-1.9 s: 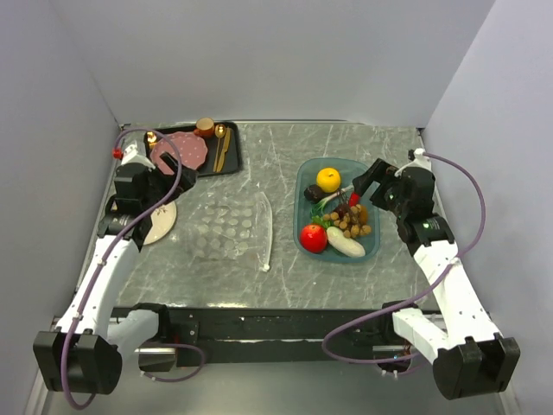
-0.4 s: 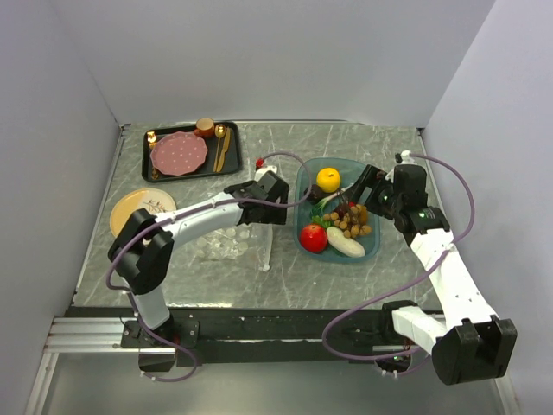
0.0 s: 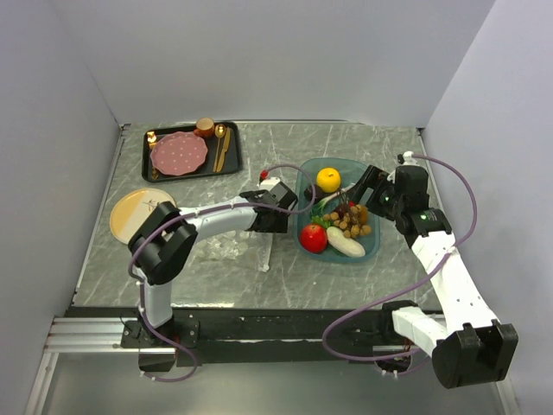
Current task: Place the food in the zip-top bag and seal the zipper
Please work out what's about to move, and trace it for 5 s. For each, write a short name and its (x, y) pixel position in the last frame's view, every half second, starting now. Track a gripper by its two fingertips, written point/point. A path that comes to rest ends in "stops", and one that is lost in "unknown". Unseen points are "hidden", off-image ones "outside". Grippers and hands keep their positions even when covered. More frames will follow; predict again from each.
robot's left gripper: (255, 227)/(278, 228) (259, 226)/(266, 226) (262, 227)/(262, 227) (261, 220)/(261, 220) (256, 212)/(256, 212) (253, 208)/(253, 208) (257, 207)/(257, 207) (245, 203)/(246, 203) (219, 201)/(219, 201) (232, 207)/(233, 207) (240, 204)/(241, 204)
robot's right gripper: (348, 192)/(372, 204) (349, 194)/(373, 205) (348, 195)/(371, 207) (342, 197)/(362, 207) (312, 215)/(314, 215) (279, 219)/(279, 219) (259, 218)/(259, 218) (257, 213)/(257, 213) (260, 221)/(260, 221) (256, 209)/(258, 209) (296, 182)/(309, 185)

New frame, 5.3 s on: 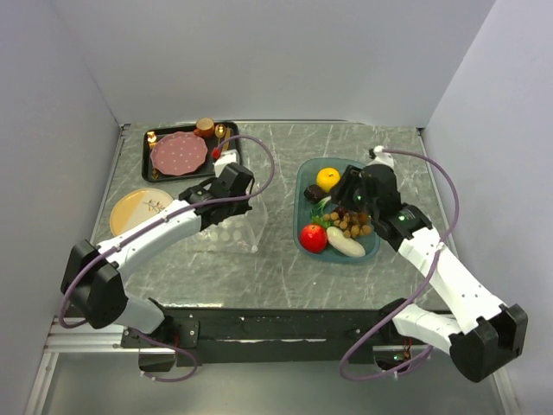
clear dotted zip-top bag: (231, 219) (233, 219) (233, 219) (233, 219) (233, 219) (232, 220) (233, 220) (234, 219) (236, 218) (238, 216) (240, 211)
bunch of brown longans: (351, 219) (351, 219) (349, 219) (346, 217) (341, 206) (325, 192) (293, 193) (268, 200) (268, 209) (268, 216) (258, 212)
robot's left gripper: (242, 203)/(242, 203) (244, 203)/(244, 203) (245, 203)/(245, 203) (245, 203)/(245, 203) (245, 203)/(245, 203) (243, 205)/(243, 205) (246, 204)/(246, 204) (248, 204)/(248, 204) (246, 196)/(246, 196) (244, 195)/(244, 195) (250, 193)/(250, 193)
robot's right gripper: (331, 190)/(345, 194) (341, 206)/(359, 210) (335, 215)/(356, 219) (342, 213)/(348, 214) (347, 205)/(348, 205) (327, 186)/(328, 186) (285, 197)/(285, 197) (267, 197)/(267, 197) (272, 211)/(272, 211) (265, 215)/(265, 215) (255, 212)/(255, 212)

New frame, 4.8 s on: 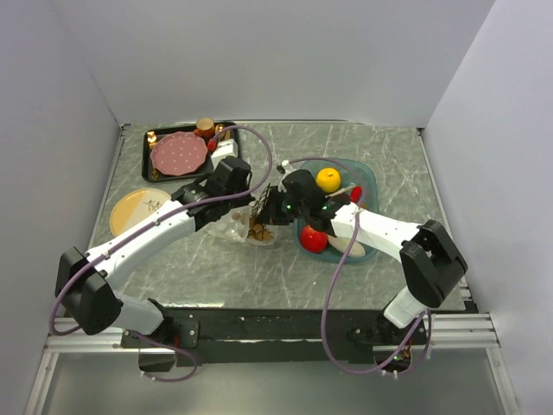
clear dotted zip-top bag: (239, 215) (240, 206) (247, 207) (252, 211) (251, 212) (253, 211) (256, 208) (256, 203) (248, 201) (245, 206) (244, 212)
bunch of brown longans: (260, 221) (256, 202) (261, 196) (252, 208) (251, 212) (253, 210) (247, 211) (248, 206) (238, 205) (234, 212) (232, 218)
robot's left gripper: (247, 192)/(247, 192) (252, 193)/(252, 193) (254, 192)/(254, 192) (258, 192)/(258, 192) (258, 192)/(258, 192) (250, 189)/(250, 189) (248, 189)/(248, 189) (246, 187)/(246, 187) (235, 186)/(235, 186) (239, 196)/(239, 196) (248, 195)/(248, 195)
robot's right gripper: (258, 219)/(258, 219) (254, 197)/(254, 197) (259, 189)/(260, 189) (255, 200)/(255, 201) (248, 205)/(251, 205) (265, 213)/(282, 213) (285, 195)/(299, 197) (285, 205)/(285, 205) (273, 195)/(273, 195) (283, 200)/(297, 202) (312, 219)/(334, 225)

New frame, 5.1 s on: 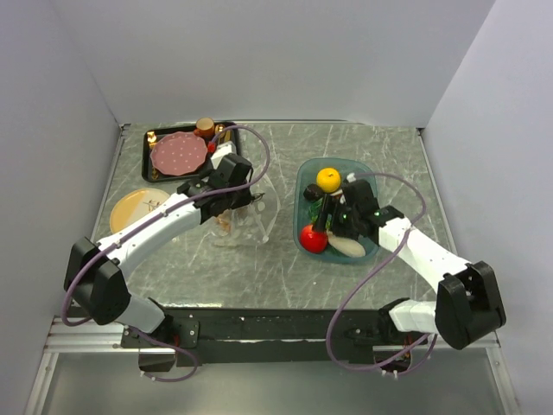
red tomato: (313, 238) (313, 240) (308, 238) (306, 236) (307, 236) (307, 237) (310, 235) (309, 223) (290, 203) (255, 211) (255, 218)
yellow round fruit: (328, 180) (328, 180) (336, 182) (341, 183) (340, 183) (340, 183) (339, 182) (339, 182) hidden (339, 182) (339, 182)
robot's left gripper: (248, 196)/(248, 196) (249, 195)/(249, 195) (249, 196)/(249, 196) (249, 196)/(249, 196) (250, 196)/(250, 196) (250, 196)/(250, 196) (250, 196)/(250, 196) (250, 196)/(250, 196) (250, 196)/(250, 196) (247, 192)/(247, 192) (241, 187)/(241, 187)
robot's right gripper: (313, 228)/(335, 234) (308, 231)/(329, 236) (302, 233)/(321, 237) (300, 230)/(318, 234) (310, 225)/(320, 227) (301, 230)/(323, 235) (304, 234)/(318, 237) (305, 221)/(324, 225) (284, 195)/(300, 199) (246, 214)/(263, 216) (256, 203)/(277, 205)

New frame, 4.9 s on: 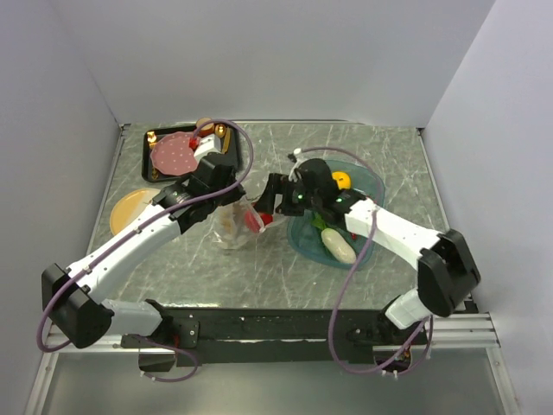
red tomato: (257, 219) (246, 218) (243, 220) (243, 220) (243, 220) (243, 220) (243, 220) (243, 220) (242, 221) (241, 222) (237, 220)
white radish with green leaves: (336, 242) (336, 242) (336, 242) (335, 241) (333, 240) (331, 237) (334, 233) (299, 204) (271, 202) (260, 213) (257, 208)
robot's right gripper: (254, 208)/(274, 210) (293, 188)/(314, 192) (320, 235)/(344, 238) (329, 240)/(343, 241) (327, 239)/(341, 240) (319, 239)/(341, 240) (324, 236)/(340, 236) (296, 200)/(310, 203) (254, 197)/(266, 200) (252, 211)/(272, 214) (286, 192)/(286, 192)

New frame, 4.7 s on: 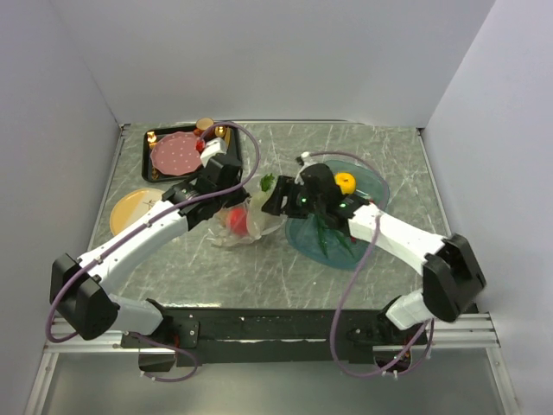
clear dotted zip-top bag: (247, 214) (243, 208) (239, 202) (245, 201) (247, 203) (249, 201) (240, 191) (244, 203) (248, 209) stops
bunch of brown longans: (231, 214) (227, 208) (223, 202) (229, 201) (232, 200) (241, 213) (229, 194) (233, 198) (239, 204) stops
red tomato: (240, 220) (235, 219) (230, 217) (236, 215) (236, 215) (244, 221) (227, 209) (226, 213) (232, 217) stops
white radish with green leaves: (260, 211) (254, 205) (247, 198) (251, 196) (253, 201) (247, 207) (239, 203) (243, 216) (248, 223) stops
robot's left gripper: (244, 190)/(244, 190) (229, 184)/(229, 184) (224, 177)/(224, 177) (227, 182)/(227, 182) (229, 181)/(229, 181) (237, 173)/(237, 173) (218, 160)/(218, 160) (228, 177)/(228, 177) (238, 184)/(238, 184) (244, 187)/(244, 187) (243, 188)/(243, 188)
robot's right gripper: (263, 208)/(280, 210) (300, 199)/(300, 199) (303, 204)/(310, 205) (276, 198)/(288, 201) (271, 208)/(271, 208) (263, 172)/(263, 172) (271, 188)/(271, 188) (272, 207)/(284, 207) (323, 196)/(341, 200) (316, 205)/(333, 210) (316, 209)/(328, 212)

